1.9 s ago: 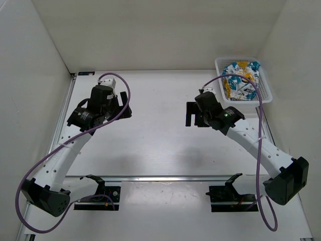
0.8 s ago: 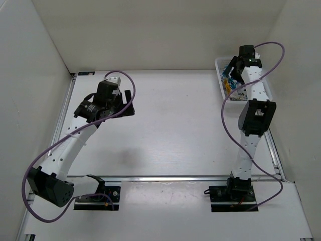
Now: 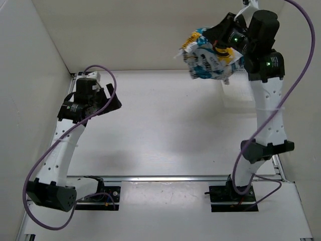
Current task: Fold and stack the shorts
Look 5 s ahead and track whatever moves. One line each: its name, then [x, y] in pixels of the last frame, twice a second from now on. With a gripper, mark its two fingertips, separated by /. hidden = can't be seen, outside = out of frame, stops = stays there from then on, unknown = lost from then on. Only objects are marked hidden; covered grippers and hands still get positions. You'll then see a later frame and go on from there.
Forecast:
patterned white, teal and yellow shorts: [212, 54] [149, 118] [149, 125] [153, 127] [157, 127] [162, 127] [164, 125] [162, 100] [158, 86] [167, 102] [170, 106]
robot's left gripper: [105, 109]/[121, 104] [92, 107]/[108, 99] [110, 140]/[122, 132] [125, 140]/[125, 140] [156, 128]/[172, 127] [106, 139]/[120, 130] [112, 136]/[114, 135] [114, 105]/[114, 105] [107, 66]/[107, 66] [110, 132]/[119, 125] [114, 129]/[123, 122]
robot's right gripper: [204, 32]/[204, 32] [181, 86]/[190, 88] [171, 135]/[185, 135] [171, 142]/[186, 143] [184, 143]/[199, 146] [168, 165]/[183, 160] [175, 159]/[175, 159] [191, 121]/[191, 121] [209, 80]/[209, 80] [201, 133]/[212, 135] [191, 141]/[199, 149]

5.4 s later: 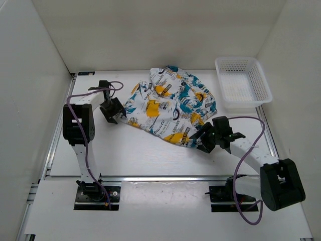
patterned white, teal and yellow shorts: [170, 106] [169, 101] [170, 100] [174, 115] [174, 116] [174, 116] [174, 116] [173, 115] [171, 111] [169, 97] [167, 95]
robot's left gripper: [118, 123]/[126, 117] [125, 119]/[125, 119] [119, 102]/[119, 102] [123, 134]/[123, 134] [123, 134]/[123, 134] [123, 133]/[123, 133] [123, 130]/[123, 130] [124, 130]/[124, 130] [124, 130]/[124, 130] [126, 99]/[126, 99] [120, 123]/[121, 122]
robot's right gripper: [190, 138]/[197, 146] [194, 139]/[194, 139] [202, 112]/[202, 112] [199, 137]/[207, 142] [202, 149]/[210, 156] [202, 141]/[210, 147] [208, 153]/[208, 153] [198, 149]/[204, 153] [200, 148]/[200, 148] [207, 91]/[207, 91] [205, 131]/[205, 131]

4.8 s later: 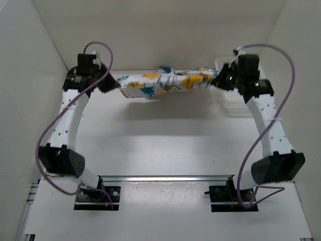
patterned white, teal and yellow shorts: [167, 82] [168, 111] [168, 111] [168, 111] [168, 111] [166, 108] [167, 107] [167, 106] stops
robot's left gripper: [120, 85]/[120, 85] [119, 135]/[121, 134] [116, 141]/[120, 139] [118, 143]/[121, 141] [124, 144]/[124, 144] [118, 135]/[118, 135] [117, 148]/[127, 143] [124, 140]/[124, 140] [123, 139]/[123, 139] [120, 138]/[120, 138] [119, 134]/[119, 134]
robot's right gripper: [212, 84]/[212, 84] [200, 139]/[207, 141] [201, 140]/[212, 143] [205, 138]/[216, 142] [201, 141]/[209, 143] [197, 133]/[205, 136] [196, 134]/[203, 136] [198, 136]/[198, 136] [196, 142]/[207, 146] [195, 136]/[202, 141] [199, 133]/[199, 133]

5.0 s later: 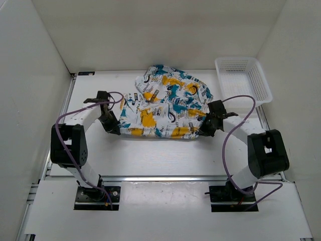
patterned white, teal and yellow shorts: [167, 104] [165, 103] [152, 131] [144, 134] [156, 128] [157, 126] [166, 138] [169, 147] [172, 151] [172, 151] [169, 135]
robot's left gripper: [119, 134]/[119, 134] [102, 86]/[102, 86] [58, 92]/[58, 92] [87, 59]/[87, 59] [114, 80]/[114, 80] [115, 78]/[115, 78] [128, 135]/[128, 135] [129, 152]/[129, 152] [121, 172]/[136, 168] [126, 148]/[139, 141] [141, 130]/[141, 130]
robot's right gripper: [199, 133]/[199, 133] [214, 99]/[214, 99] [234, 111]/[234, 111] [208, 96]/[208, 96] [191, 97]/[191, 97] [195, 93]/[195, 93] [210, 126]/[210, 126] [216, 133]/[216, 133] [213, 144]/[224, 152] [211, 145]/[218, 150] [204, 142]/[206, 143]

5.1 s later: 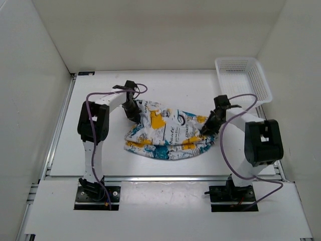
patterned white, teal and yellow shorts: [169, 131] [167, 123] [167, 123] [167, 122] [168, 121] [168, 122] [170, 122] [170, 131] [170, 131] [170, 131] [166, 131]
robot's left gripper: [139, 123]/[139, 123] [117, 123]/[129, 117] [120, 138]/[130, 133] [125, 133]/[125, 133] [122, 104]/[122, 104] [121, 106]/[121, 106] [122, 121]/[122, 121] [121, 147]/[130, 143] [127, 119]/[131, 117] [130, 124]/[130, 124] [117, 117]/[119, 116]
robot's right gripper: [202, 132]/[204, 133] [208, 116]/[214, 120] [210, 127]/[215, 131] [212, 129]/[212, 129] [214, 104]/[214, 104] [213, 110]/[213, 110] [217, 117]/[217, 117] [211, 131]/[222, 140] [210, 128]/[220, 135] stops

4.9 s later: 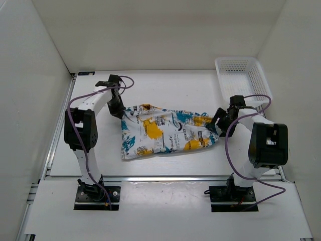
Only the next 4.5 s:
patterned white, teal and yellow shorts: [167, 132] [163, 131] [166, 135] [167, 138] [154, 142] [148, 144] [147, 143] [147, 143] [147, 141] [147, 138]
robot's left gripper: [121, 118]/[121, 118] [121, 126]/[123, 126] [123, 131]/[123, 131] [126, 137]/[126, 137] [129, 138]/[129, 138] [128, 138]/[128, 138] [114, 118]/[114, 118] [138, 132]/[138, 132] [136, 125]/[136, 125] [117, 95]/[131, 91]
robot's right gripper: [209, 128]/[220, 135] [201, 129]/[212, 135] [209, 129]/[209, 129] [205, 118]/[205, 118] [156, 126]/[156, 126] [134, 135]/[137, 134] [148, 133]/[148, 133] [163, 138]/[163, 138] [164, 130]/[170, 130] [208, 103]/[226, 109]

